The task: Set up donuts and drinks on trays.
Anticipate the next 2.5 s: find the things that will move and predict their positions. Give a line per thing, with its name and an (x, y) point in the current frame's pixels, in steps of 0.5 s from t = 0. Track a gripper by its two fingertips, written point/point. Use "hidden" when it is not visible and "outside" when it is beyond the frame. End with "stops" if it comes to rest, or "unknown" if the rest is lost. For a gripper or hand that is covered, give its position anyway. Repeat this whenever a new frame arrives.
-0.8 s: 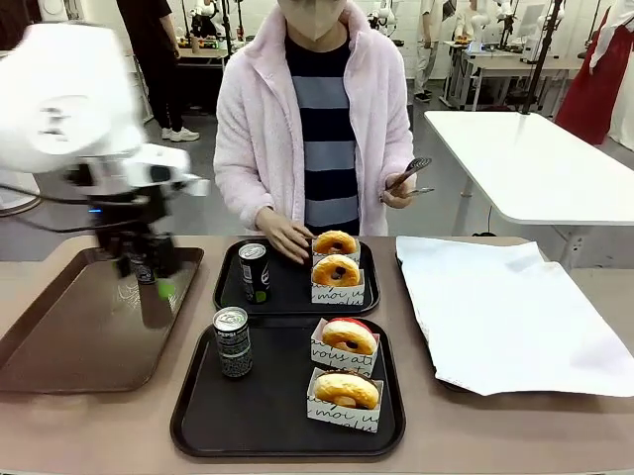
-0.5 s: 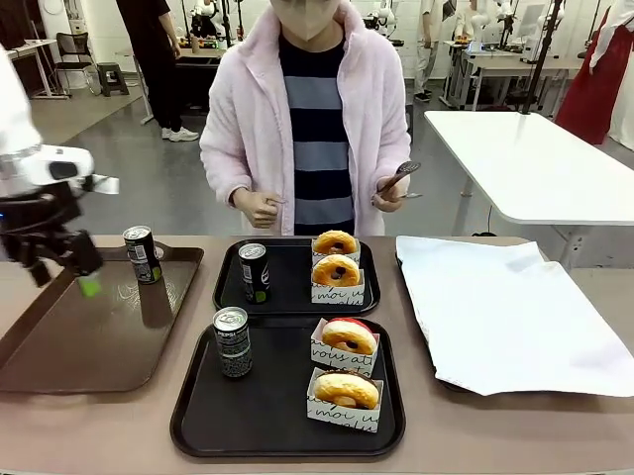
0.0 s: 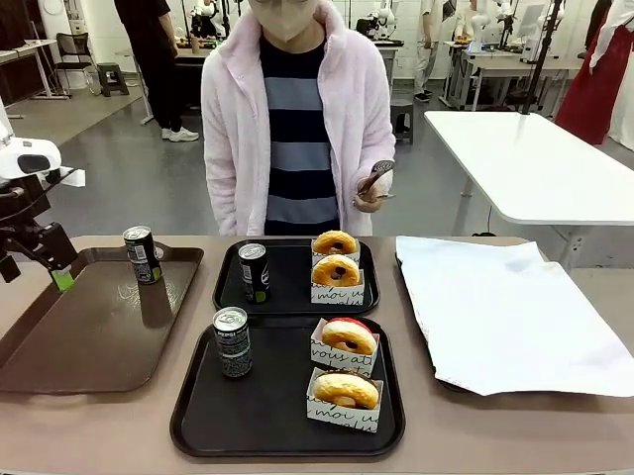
robot's left gripper: (63, 287)/(14, 279) (65, 287)/(17, 281) (23, 251)/(6, 279) outside outside outside

